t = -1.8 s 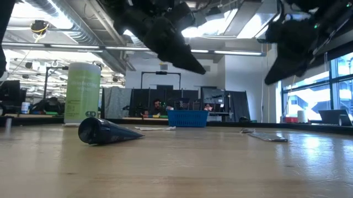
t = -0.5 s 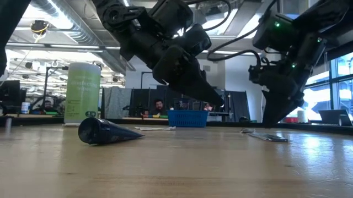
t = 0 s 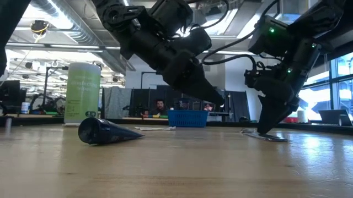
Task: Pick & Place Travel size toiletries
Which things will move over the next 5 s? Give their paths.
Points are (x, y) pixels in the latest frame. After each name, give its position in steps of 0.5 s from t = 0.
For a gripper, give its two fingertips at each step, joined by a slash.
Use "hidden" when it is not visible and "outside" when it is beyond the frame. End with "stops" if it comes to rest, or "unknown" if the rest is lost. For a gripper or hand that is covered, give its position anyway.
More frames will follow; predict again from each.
long clear plastic-wrapped toiletry: (266, 137) (266, 137) (266, 137) (265, 137) (264, 137) (264, 137) (260, 136) (273, 137) (280, 137) stops
robot's left gripper: (223, 101)/(224, 100) (221, 101)/(223, 102) (221, 102)/(222, 102) (228, 117)/(226, 128) (232, 110)/(230, 123) (234, 111)/(232, 124) (234, 111)/(232, 124) (234, 111)/(232, 124) (234, 111)/(232, 124) (230, 113)/(230, 125) (232, 114)/(231, 126)
robot's right gripper: (260, 133)/(262, 133) (258, 133)/(259, 134) (260, 134)/(260, 134) (262, 135)/(262, 135) (261, 132)/(261, 132) (250, 127)/(252, 128) (251, 137)/(254, 137) (254, 138)/(254, 138) (255, 133)/(255, 134) (250, 130)/(250, 130) (245, 127)/(245, 128)

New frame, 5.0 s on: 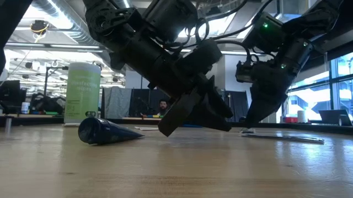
robot's left gripper: (232, 114)/(231, 126) (232, 114)/(231, 126) (232, 114)/(231, 126) (229, 122)/(230, 130) (230, 123)/(231, 127) (222, 130)/(223, 135) (221, 131)/(222, 136) (221, 131)/(222, 136) (220, 132)/(222, 136) (222, 134)/(226, 134) (213, 118)/(216, 119)
robot's right gripper: (245, 127)/(245, 128) (246, 134)/(247, 135) (248, 135)/(248, 135) (247, 130)/(247, 130) (246, 129)/(246, 129) (245, 128)/(245, 129) (247, 133)/(246, 135) (246, 137)/(246, 137) (248, 135)/(248, 135) (239, 120)/(239, 120) (238, 118)/(238, 118)

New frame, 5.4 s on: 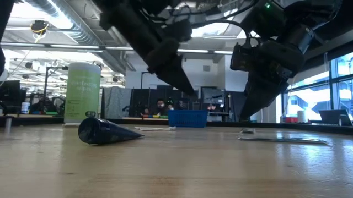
flat white packet: (81, 125) (81, 125) (81, 125) (81, 125) (81, 125) (81, 125) (82, 124) (87, 115) (110, 88) (124, 72) hidden
robot's left gripper: (191, 93)/(193, 93) (155, 72)/(156, 70) (106, 82)/(108, 84) (96, 98)/(95, 101) (92, 117)/(90, 120) (92, 125)/(90, 128) (91, 128)/(90, 128) (90, 126)/(90, 126) (112, 98)/(112, 98) (145, 29)/(145, 29) outside
robot's right gripper: (241, 119)/(241, 119) (242, 115)/(242, 116) (241, 115)/(241, 115) (238, 112)/(238, 113) (238, 112)/(238, 112) (238, 112)/(238, 112) (239, 112)/(239, 112) (239, 112)/(239, 112) (220, 93)/(220, 93) (208, 71)/(207, 73) (187, 26)/(186, 33)

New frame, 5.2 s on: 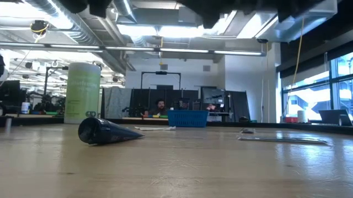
robot's left gripper: outside outside outside outside outside outside (179, 34)/(177, 26) (177, 43)/(178, 39) stops
robot's right gripper: outside/(175, 1) outside outside outside outside (240, 21)/(240, 21) (321, 54)/(321, 54) outside outside outside outside

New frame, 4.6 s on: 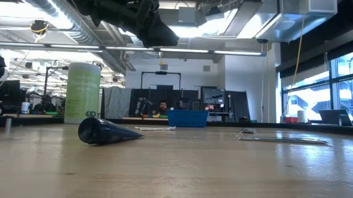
robot's left gripper: (177, 43)/(178, 38) (177, 43)/(178, 38) (177, 43)/(178, 38) (177, 43)/(178, 38) (177, 43)/(178, 38) (177, 43)/(178, 38) (177, 43)/(178, 38) (177, 43)/(179, 37) (171, 53)/(171, 46) (147, 74)/(145, 66) (129, 81)/(124, 74)
robot's right gripper: outside outside outside outside outside outside (295, 60)/(295, 62) (251, 63)/(251, 63) (216, 47)/(216, 47) (210, 67)/(210, 68) (237, 93)/(237, 93)

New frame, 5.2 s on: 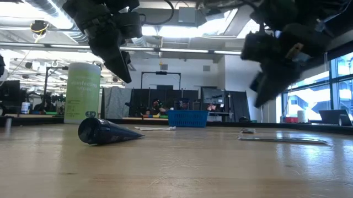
robot's left gripper: (129, 81)/(125, 74) (131, 80)/(127, 72) (132, 80)/(127, 72) (133, 79)/(129, 71) (133, 79)/(129, 71) (133, 79)/(129, 71) (134, 78)/(129, 71) (134, 78)/(130, 71) (140, 75)/(137, 66) (159, 88)/(156, 79) (158, 94)/(156, 86)
robot's right gripper: (254, 106)/(254, 106) (315, 132)/(312, 132) (313, 141)/(305, 140) (316, 146)/(303, 144) (312, 149)/(305, 146) (313, 148)/(312, 147) (314, 141)/(314, 141) (307, 138)/(307, 138) (308, 137)/(308, 137) stops

